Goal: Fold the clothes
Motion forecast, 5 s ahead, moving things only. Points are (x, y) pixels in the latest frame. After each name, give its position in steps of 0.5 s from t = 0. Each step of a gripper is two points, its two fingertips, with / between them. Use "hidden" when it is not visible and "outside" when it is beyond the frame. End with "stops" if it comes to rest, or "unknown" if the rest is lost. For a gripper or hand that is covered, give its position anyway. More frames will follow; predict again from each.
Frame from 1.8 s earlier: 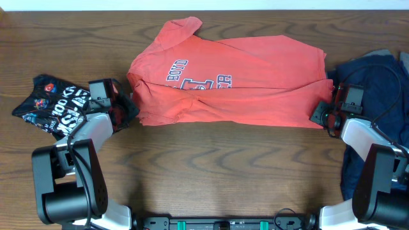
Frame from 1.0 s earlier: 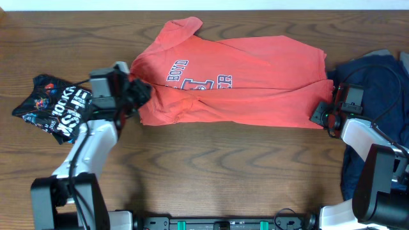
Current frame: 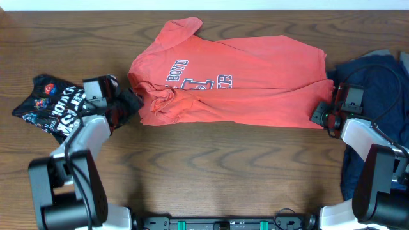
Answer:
red printed T-shirt: (224, 80) (224, 80) (225, 80) (225, 80) (226, 80) (225, 80) (225, 81) (223, 82) (221, 84) (219, 85) (217, 90)
robot's left gripper: (133, 106)/(142, 98) (139, 100)/(144, 96) (167, 97)/(167, 96) (168, 108)/(175, 103) (149, 96)/(158, 91) (154, 116)/(161, 112) (157, 111)/(157, 111) (136, 114)/(136, 114) (130, 120)/(131, 119) (124, 125)/(125, 125) (117, 140)/(118, 139)

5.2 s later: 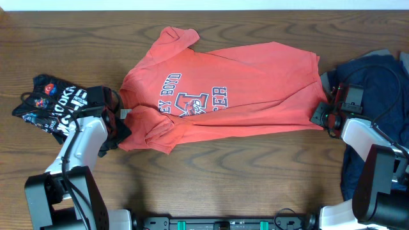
red printed T-shirt: (217, 92) (217, 92) (217, 92) (217, 92) (216, 92) (216, 93) (217, 93) (218, 93) (217, 95) (215, 104) (213, 111)
robot's left gripper: (104, 148)/(121, 136) (108, 127)/(128, 112) (148, 123)/(170, 118) (160, 125)/(166, 124) (150, 104)/(151, 104) (123, 102)/(133, 90) (129, 136)/(141, 124) (129, 139)/(142, 127) (132, 145)/(146, 135) (115, 156)/(130, 143) (114, 143)/(133, 128)
robot's right gripper: (315, 113)/(327, 119) (315, 113)/(327, 119) (315, 113)/(328, 119) (315, 113)/(328, 119) (315, 113)/(328, 119) (315, 113)/(328, 119) (317, 108)/(328, 113) (313, 110)/(325, 116) (317, 118)/(331, 123) (314, 138)/(331, 144) (311, 133)/(330, 142)

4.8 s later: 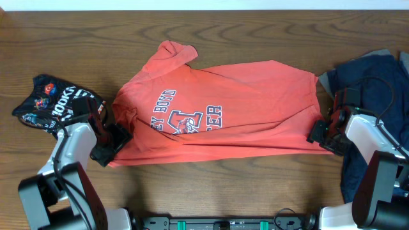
robot's left gripper: (113, 157)/(129, 140) (135, 128)/(158, 120) (175, 138)/(196, 140) (179, 136)/(193, 139) (174, 137)/(190, 141) (175, 137)/(190, 142) (179, 141)/(184, 143) (180, 131)/(181, 132) (169, 123)/(184, 127) (163, 132)/(180, 135) (162, 128)/(184, 130)
robot's right gripper: (311, 140)/(329, 148) (313, 121)/(333, 130) (312, 124)/(332, 132) (312, 124)/(332, 133) (312, 124)/(332, 133) (312, 124)/(332, 133) (312, 124)/(332, 133) (311, 125)/(332, 134) (311, 124)/(332, 133) (310, 88)/(331, 94) (306, 84)/(325, 88)

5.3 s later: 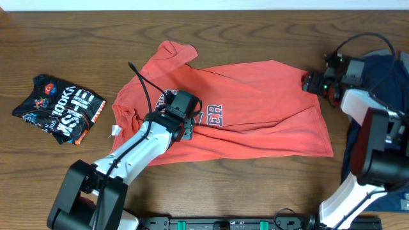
robot's left gripper: (162, 124)/(184, 126) (138, 77)/(161, 73) (146, 63)/(168, 64) (155, 61)/(173, 65) (163, 66)/(164, 66) (158, 57)/(160, 58) (158, 62)/(160, 63) (157, 63)/(160, 64) (156, 63)/(160, 64) (158, 65)/(158, 65) (156, 79)/(157, 79)
robot's right gripper: (303, 76)/(321, 80) (303, 74)/(309, 76) (301, 80)/(306, 82) (300, 81)/(306, 83) (302, 82)/(306, 83) (305, 76)/(305, 76) (305, 70)/(305, 70) (304, 60)/(316, 63) (301, 65)/(310, 67) (305, 67)/(305, 67) (313, 70)/(313, 70)

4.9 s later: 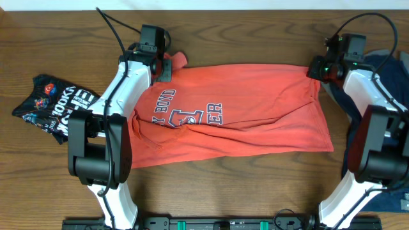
red printed T-shirt: (215, 110) (216, 120) (217, 131) (216, 136) (215, 137) (215, 137) (217, 138) (218, 139) (218, 139) (220, 138) (223, 136)
robot's left gripper: (157, 73)/(158, 73) (146, 86)/(147, 86) (143, 118)/(144, 118) (142, 132)/(144, 132) (134, 133)/(146, 132) (142, 123)/(153, 121) (149, 148)/(159, 145) (149, 151)/(164, 147) (141, 139)/(169, 131) (140, 135)/(169, 128) (138, 135)/(166, 127)
robot's right gripper: (313, 68)/(313, 68) (315, 79)/(315, 79) (326, 110)/(326, 110) (328, 123)/(332, 124) (328, 129)/(339, 131) (310, 136)/(324, 140) (312, 148)/(327, 154) (318, 139)/(335, 147) (314, 138)/(337, 145) (319, 143)/(319, 143) (335, 121)/(335, 121)

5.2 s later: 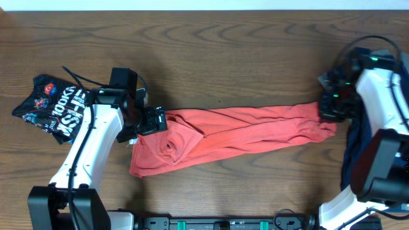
red printed T-shirt: (224, 135) (212, 136) (205, 137) (203, 137) (203, 137) (203, 137) (203, 137) (204, 137) (191, 136) (174, 134) (203, 136)
robot's left gripper: (137, 134)/(166, 127) (137, 134)/(166, 127) (137, 134)/(166, 127) (137, 134)/(166, 127) (137, 134)/(166, 127) (137, 135)/(166, 127) (133, 147)/(162, 141) (149, 148)/(160, 144) (134, 144)/(139, 143) (135, 126)/(140, 125) (192, 122)/(198, 122)
robot's right gripper: (320, 121)/(320, 121) (270, 121)/(271, 121) (248, 126)/(248, 126) (238, 130)/(239, 130) (217, 135)/(228, 132) (240, 124)/(251, 122) (256, 118)/(269, 117) (257, 117)/(269, 117) (272, 117)/(285, 117) (289, 114)/(302, 116) (290, 116)/(303, 118)

